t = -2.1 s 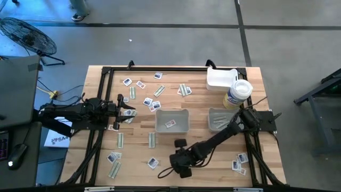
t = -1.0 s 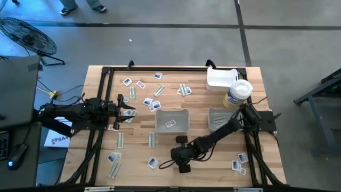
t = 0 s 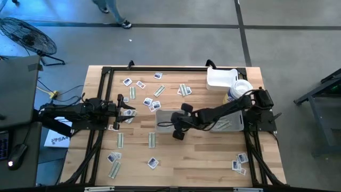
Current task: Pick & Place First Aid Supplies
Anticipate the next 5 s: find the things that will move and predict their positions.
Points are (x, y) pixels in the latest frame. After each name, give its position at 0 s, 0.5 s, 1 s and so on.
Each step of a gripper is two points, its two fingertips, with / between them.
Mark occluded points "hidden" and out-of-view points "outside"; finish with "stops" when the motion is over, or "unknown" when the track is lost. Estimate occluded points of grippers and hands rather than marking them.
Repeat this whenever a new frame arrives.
robot's right gripper: (174, 122)/(174, 121) (175, 136)/(175, 132) (217, 160)/(219, 157) (239, 162)/(241, 160) (240, 161)/(244, 158) (240, 161)/(244, 158) (240, 162)/(243, 159) (241, 162)/(244, 159) (243, 161)/(245, 159) (239, 160)/(241, 158) (238, 156)/(240, 153)

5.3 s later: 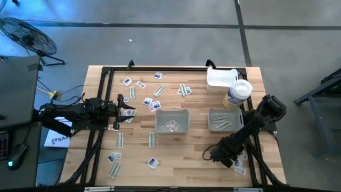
robot's right gripper: (239, 154)/(241, 151) (238, 151)/(238, 151) (230, 153)/(230, 153) (210, 158)/(210, 158) (201, 154)/(201, 154) (203, 136)/(203, 136) (202, 108)/(202, 108) (203, 92)/(203, 92) (201, 84)/(201, 84) (217, 74)/(217, 74) (217, 77)/(217, 77)

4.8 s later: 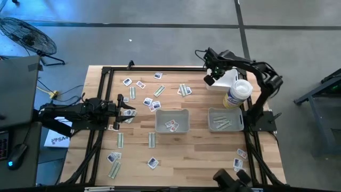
robot's right gripper: (217, 78)/(217, 78) (217, 78)/(219, 76) (207, 84)/(209, 81) (197, 117)/(199, 114) (224, 147)/(226, 144) (234, 155)/(237, 151) (242, 155)/(245, 151) (241, 156)/(245, 151) (242, 154)/(244, 152) (241, 154)/(241, 154) (225, 159)/(225, 159)

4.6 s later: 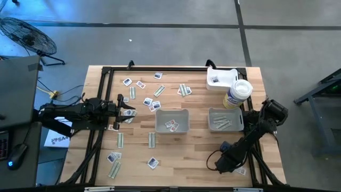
robot's right gripper: (240, 155)/(240, 155) (216, 158)/(216, 158) (192, 144)/(192, 144) (199, 121)/(199, 121) (194, 96)/(194, 96) (191, 100)/(191, 100) (170, 122)/(170, 122) (176, 122)/(176, 122) (179, 120)/(179, 119) (181, 130)/(181, 127) (222, 158)/(225, 155)

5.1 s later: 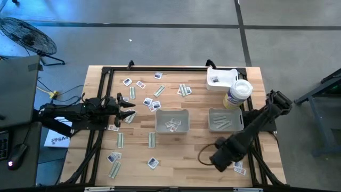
robot's right gripper: (229, 160)/(233, 157) (234, 162)/(236, 159) (235, 161)/(236, 157) (235, 160)/(236, 158) (236, 157)/(236, 157) (217, 148)/(217, 148) (197, 124)/(197, 124) (198, 91)/(198, 91) (208, 69)/(208, 69) (215, 71)/(215, 71) (215, 75)/(215, 74)

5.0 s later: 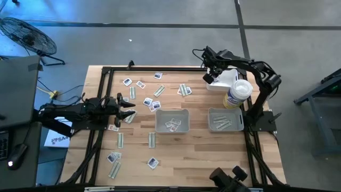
robot's right gripper: (215, 75)/(215, 74) (217, 74)/(220, 71) (197, 107)/(199, 104) (209, 149)/(212, 147) (226, 175)/(229, 172) (234, 175)/(237, 172) (235, 173)/(237, 169) (237, 169)/(237, 169) (229, 170)/(229, 169) (185, 148)/(185, 148) (167, 123)/(167, 123)

